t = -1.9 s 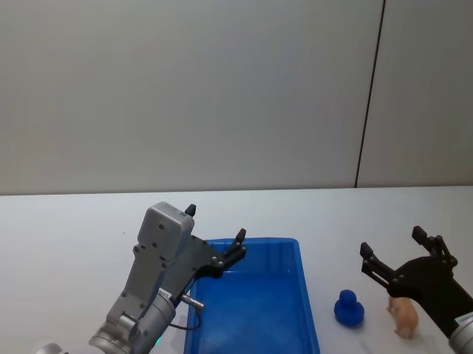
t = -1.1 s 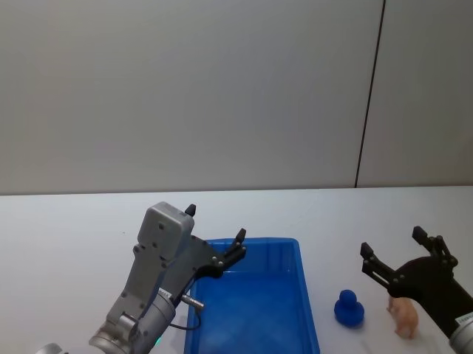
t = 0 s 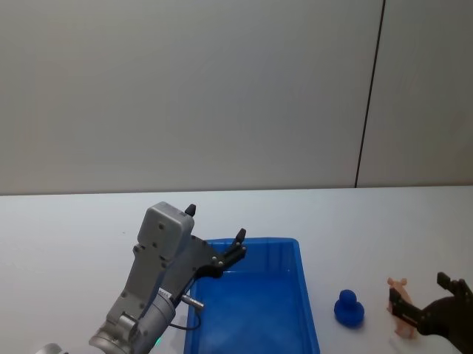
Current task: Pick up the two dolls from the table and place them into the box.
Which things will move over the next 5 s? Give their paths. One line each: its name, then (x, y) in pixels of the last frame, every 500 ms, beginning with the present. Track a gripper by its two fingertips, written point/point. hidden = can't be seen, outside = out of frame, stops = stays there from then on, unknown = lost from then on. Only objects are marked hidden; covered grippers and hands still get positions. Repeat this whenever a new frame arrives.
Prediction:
pink toy pig: (402, 308) (403, 306) (403, 305) (400, 300) (376, 273) (352, 247) (280, 291) (230, 326) stops
robot's right gripper: (392, 293)/(437, 277) (387, 313)/(430, 299) (384, 320)/(416, 311) (395, 314)/(411, 311) (386, 286)/(402, 280) (346, 263)/(361, 255) (290, 265)/(305, 255) (264, 274)/(296, 253) (291, 274)/(328, 253) (322, 287)/(359, 269) (333, 300)/(370, 285)

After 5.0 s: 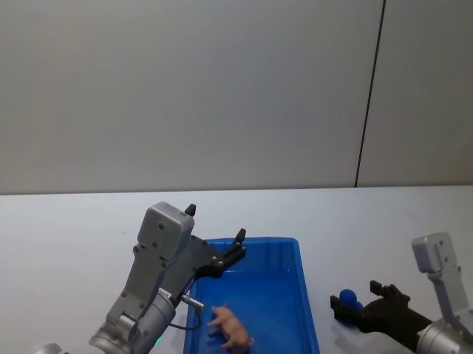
blue rubber duck: (349, 309) (347, 301) (346, 293) (338, 281) (305, 270) (268, 315) (234, 296) (232, 285) stops
robot's left gripper: (192, 207)/(239, 231) (192, 207)/(239, 231) (192, 207)/(239, 231) (192, 207)/(239, 231) (192, 207)/(239, 231) (192, 207)/(239, 231) (192, 207)/(239, 231) (192, 208)/(239, 231) (170, 214)/(218, 237) (129, 242)/(177, 263) (115, 275)/(162, 295)
robot's right gripper: (332, 301)/(370, 285) (330, 306)/(360, 294) (339, 302)/(352, 296) (336, 275)/(344, 270) (301, 252)/(307, 248) (267, 261)/(285, 249) (283, 262)/(318, 241) (319, 268)/(356, 246) (331, 270)/(368, 248) (334, 271)/(372, 248) (335, 271)/(373, 248)

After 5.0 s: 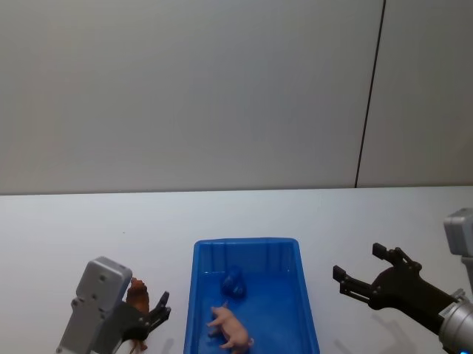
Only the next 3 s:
pink toy pig: (231, 329) (231, 329) (231, 329) (231, 329) (234, 330) (243, 334) (251, 337)
blue rubber duck: (234, 282) (234, 282) (234, 282) (234, 282) (232, 283) (228, 284) (225, 286)
brown toy lion: (137, 310) (137, 310) (137, 310) (145, 286) (164, 277) (199, 293) (235, 309)
robot's left gripper: (115, 275)/(162, 295) (115, 298)/(160, 317) (124, 310)/(155, 324) (133, 303)/(146, 309) (147, 252)/(161, 259) (201, 222)/(219, 233) (219, 212)/(257, 236)

